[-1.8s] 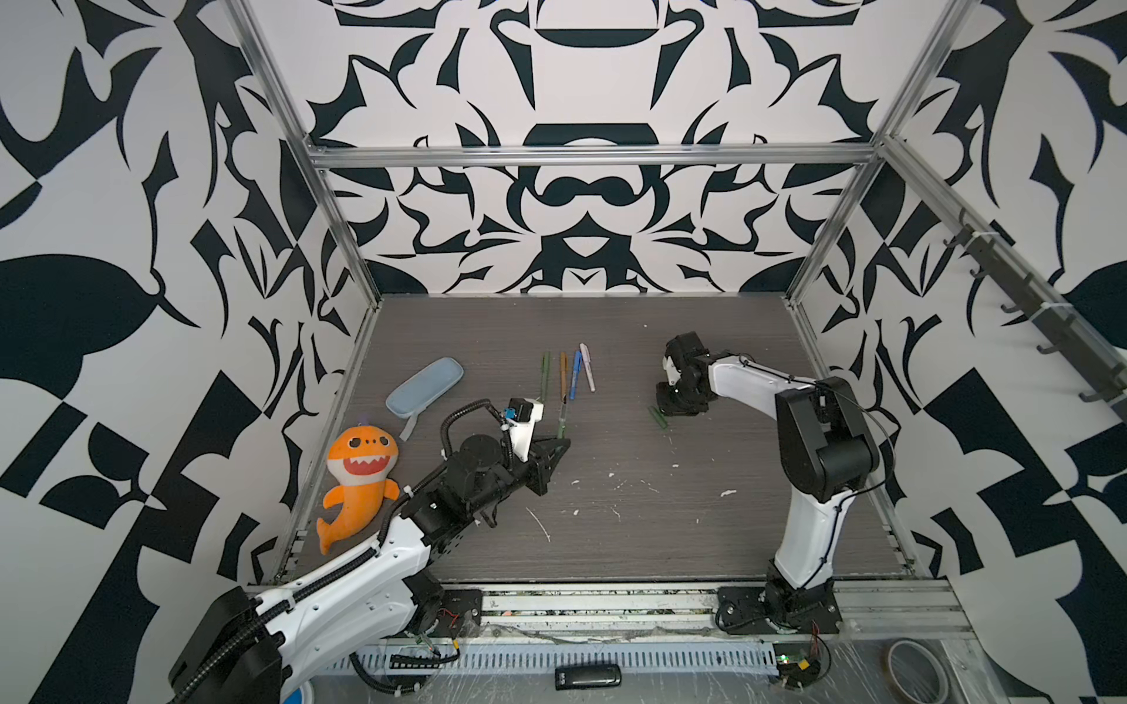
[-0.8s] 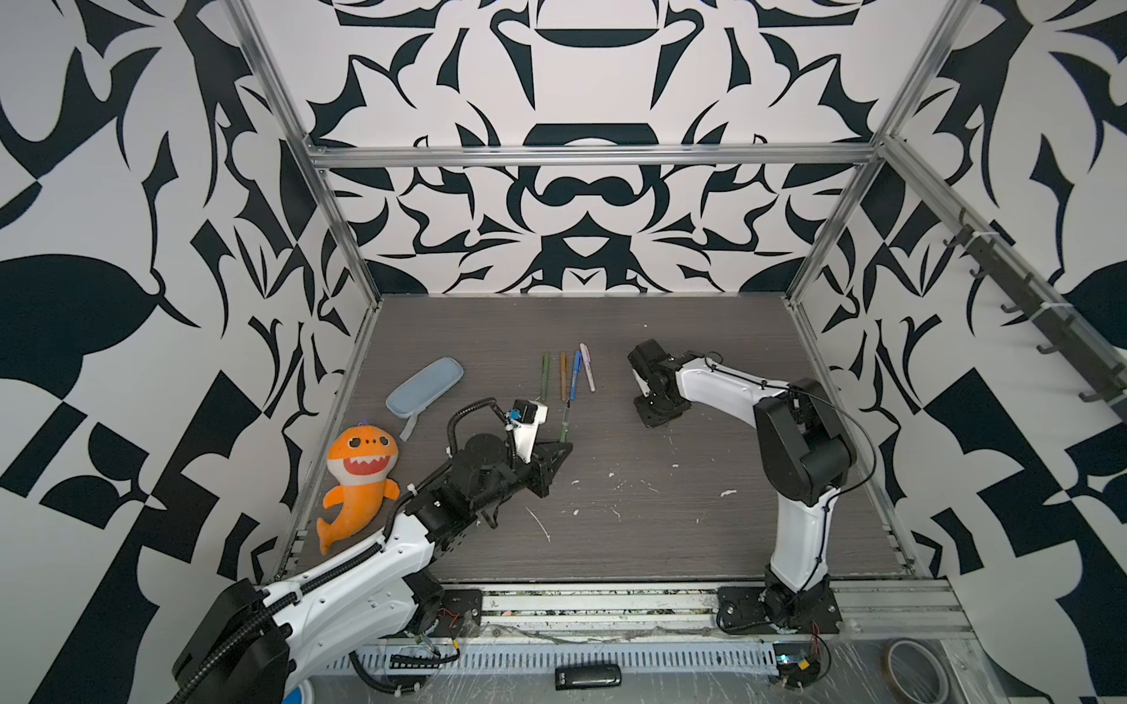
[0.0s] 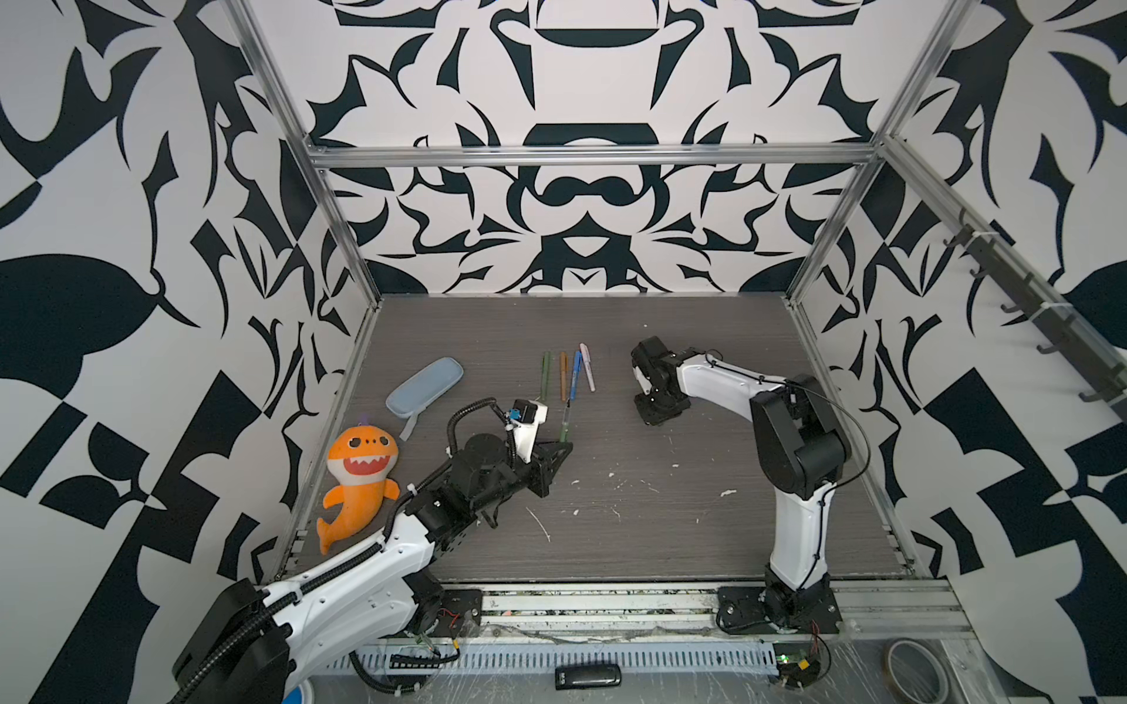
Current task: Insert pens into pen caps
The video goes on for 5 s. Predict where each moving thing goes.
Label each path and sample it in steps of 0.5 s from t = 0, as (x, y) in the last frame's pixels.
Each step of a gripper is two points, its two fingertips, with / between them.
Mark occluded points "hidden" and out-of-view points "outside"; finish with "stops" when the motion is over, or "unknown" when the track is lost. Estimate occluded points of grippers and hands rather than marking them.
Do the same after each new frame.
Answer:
green pen: (565, 428) (565, 426) (567, 426) (569, 426) (570, 427) (572, 429) (572, 428) (572, 428) (577, 430) (584, 427) (590, 422)
green pen cap: hidden hidden hidden (645, 437) (643, 440) (640, 442) (637, 444) (637, 444) (634, 425) (619, 396) (599, 375)
robot's left gripper: (567, 443)/(571, 445) (568, 441)/(572, 443) (570, 441)/(573, 443) (571, 442)/(574, 444) (572, 444)/(576, 446) (574, 445)/(577, 447) (575, 445)/(578, 447) (574, 442)/(577, 444) (576, 445)/(579, 447) (587, 444)/(590, 446) (591, 440)/(594, 443)
robot's right gripper: (653, 418)/(661, 415) (652, 417)/(660, 415) (645, 425)/(651, 423) (639, 438)/(648, 436) (645, 431)/(652, 430) (639, 437)/(647, 436) (632, 443)/(639, 442) (633, 446)/(637, 445) (629, 423)/(633, 422) (610, 391)/(613, 390) (597, 375)/(600, 374)

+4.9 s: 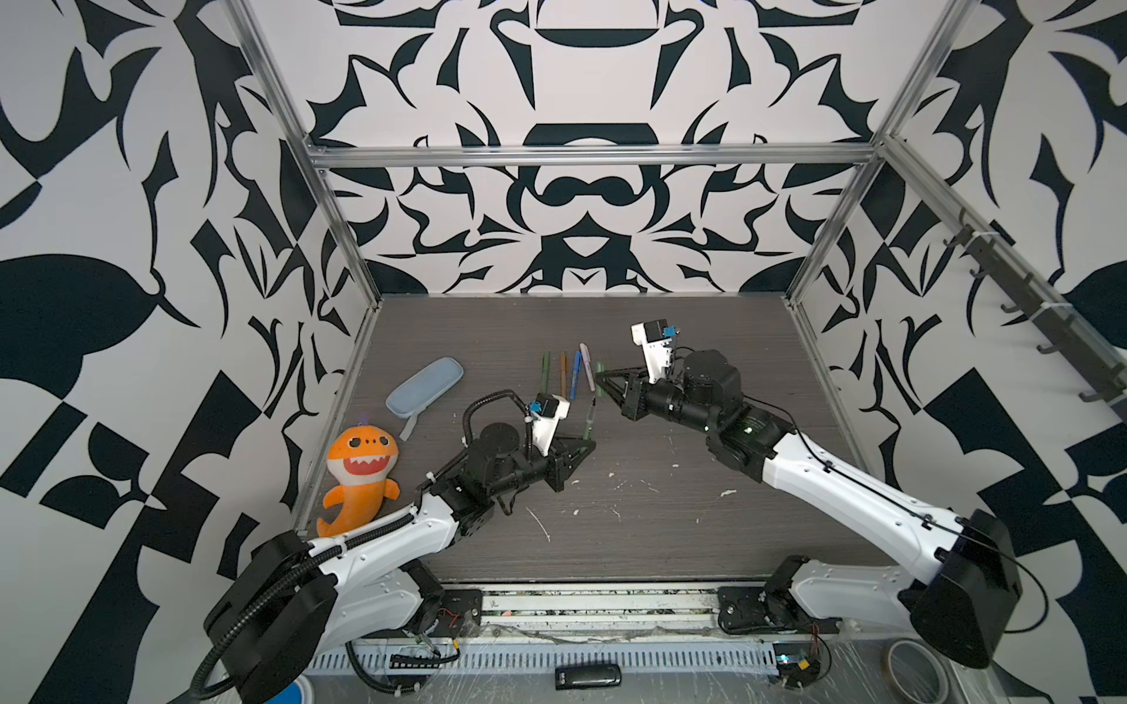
green pen: (590, 422) (590, 422) (591, 421) (592, 417) (593, 411) (595, 403) (597, 396) (599, 393) (602, 391) (606, 387) (617, 376)
robot's left gripper: (591, 440)/(594, 443) (592, 441)/(595, 444) (593, 439)/(596, 441) (595, 434)/(598, 436) (593, 429)/(596, 431) (598, 405)/(601, 408) (598, 407)/(602, 410) (601, 402)/(605, 405) (601, 404)/(604, 407) (608, 393)/(611, 396) (617, 383)/(621, 386)
robot's right gripper: (598, 376)/(601, 375) (592, 378)/(595, 377) (595, 387)/(598, 386) (594, 389)/(597, 388) (592, 396)/(594, 395) (603, 404)/(613, 398) (604, 362)/(619, 356) (598, 352)/(611, 348) (599, 362)/(603, 361) (606, 355)/(610, 354) (616, 351)/(620, 350)

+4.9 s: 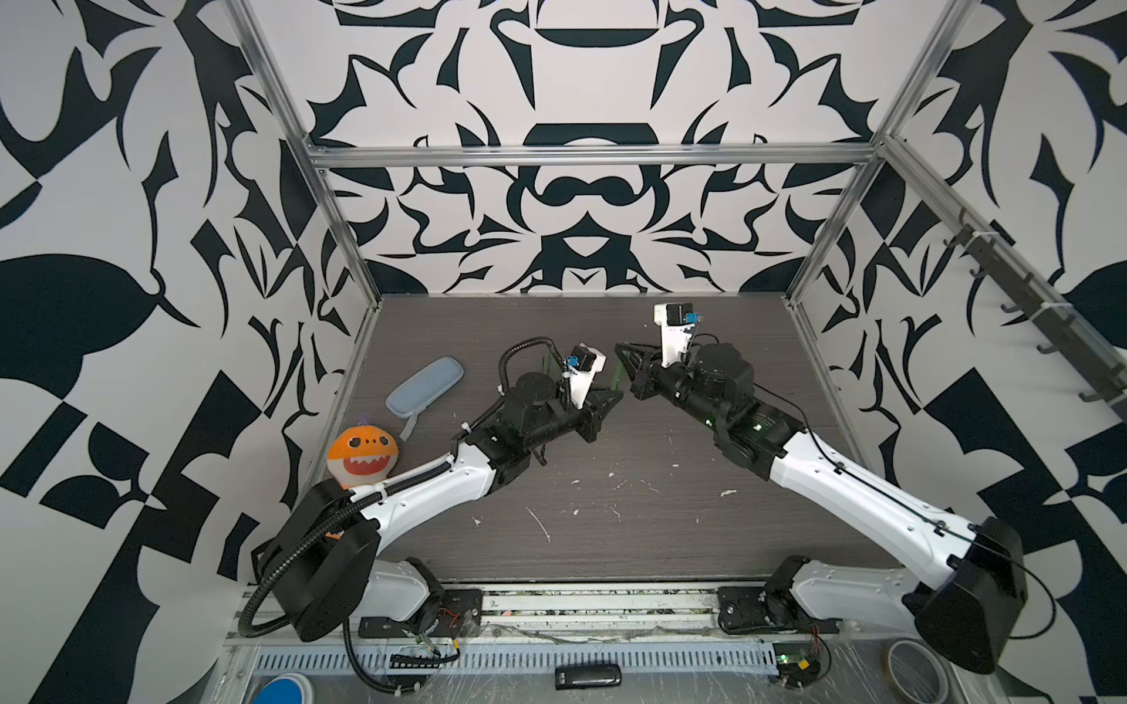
green pen: (616, 378) (618, 368) (618, 365) (591, 374) hidden hidden hidden (533, 392) stops
green pen cap: (618, 364) (620, 354) (620, 351) (592, 357) hidden hidden hidden (534, 373) stops
robot's left gripper: (616, 386)/(620, 388) (618, 373)/(621, 375) (618, 371)/(622, 374) (598, 374)/(601, 377) (545, 373)/(548, 373) (511, 393)/(515, 392) (525, 398)/(529, 397) (530, 404)/(537, 402) (517, 384)/(540, 381) (468, 386)/(513, 387) (431, 405)/(476, 407)
robot's right gripper: (614, 352)/(618, 351) (617, 346)/(621, 345) (617, 346)/(621, 345) (588, 335)/(601, 329) (629, 368)/(644, 362) (658, 406)/(673, 405) (654, 412)/(668, 411) (659, 412)/(674, 411) (656, 407)/(687, 403) (662, 391)/(706, 386) (704, 400)/(749, 393)

